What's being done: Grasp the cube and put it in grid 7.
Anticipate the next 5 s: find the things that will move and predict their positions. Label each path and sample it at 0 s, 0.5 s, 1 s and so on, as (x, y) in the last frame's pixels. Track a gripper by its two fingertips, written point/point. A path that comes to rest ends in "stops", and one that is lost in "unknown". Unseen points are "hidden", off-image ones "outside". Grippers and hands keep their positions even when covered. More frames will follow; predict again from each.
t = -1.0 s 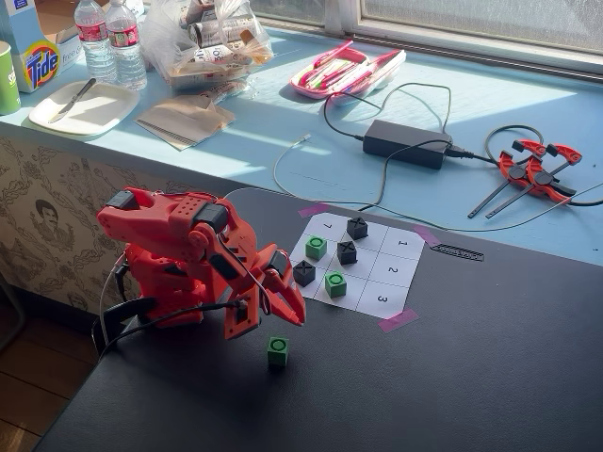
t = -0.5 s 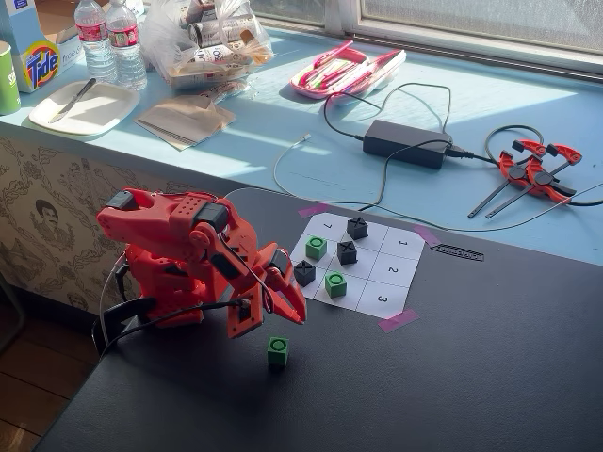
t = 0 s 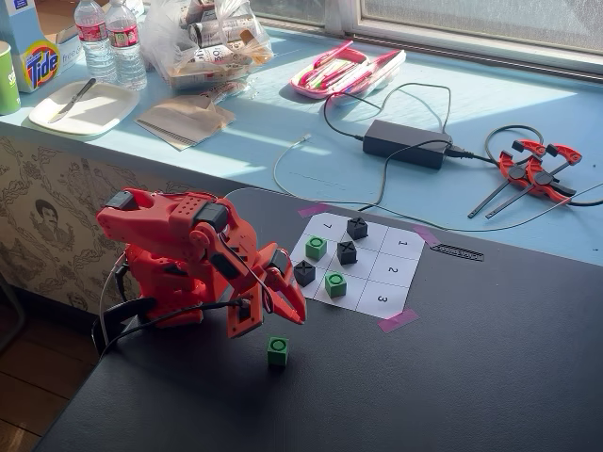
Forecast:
green cube with O mark: (278, 351) (278, 351) (278, 351) (278, 351) (278, 351) (278, 351) (278, 351) (290, 335) (332, 205) (323, 191) (321, 212)
red robot gripper: (301, 325)/(305, 321) (301, 325)/(305, 321) (296, 329)/(300, 325) (283, 334)/(296, 328) (269, 329)/(305, 321) (265, 340)/(305, 327) (266, 352)/(299, 342) (280, 339)/(303, 332) (332, 214)/(338, 201) (329, 203)/(328, 187) (325, 221)/(326, 206)

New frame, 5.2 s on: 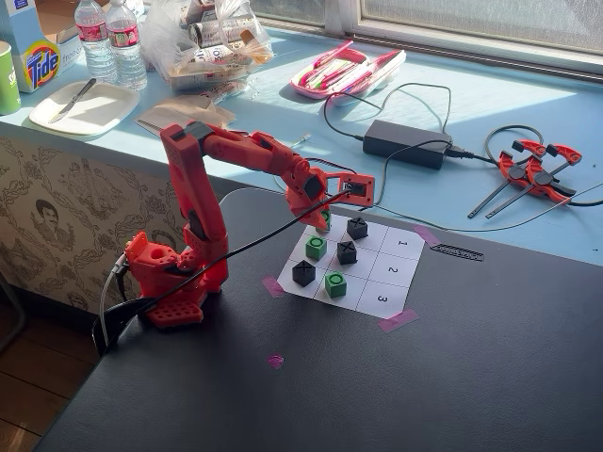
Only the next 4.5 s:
red robot gripper: (325, 228)/(328, 213) (330, 219)/(331, 204) (358, 198)/(359, 186) (350, 238)/(354, 231) (294, 273)/(301, 269) (277, 293)/(283, 289) (279, 308)/(285, 304) (281, 315)/(286, 312) stops

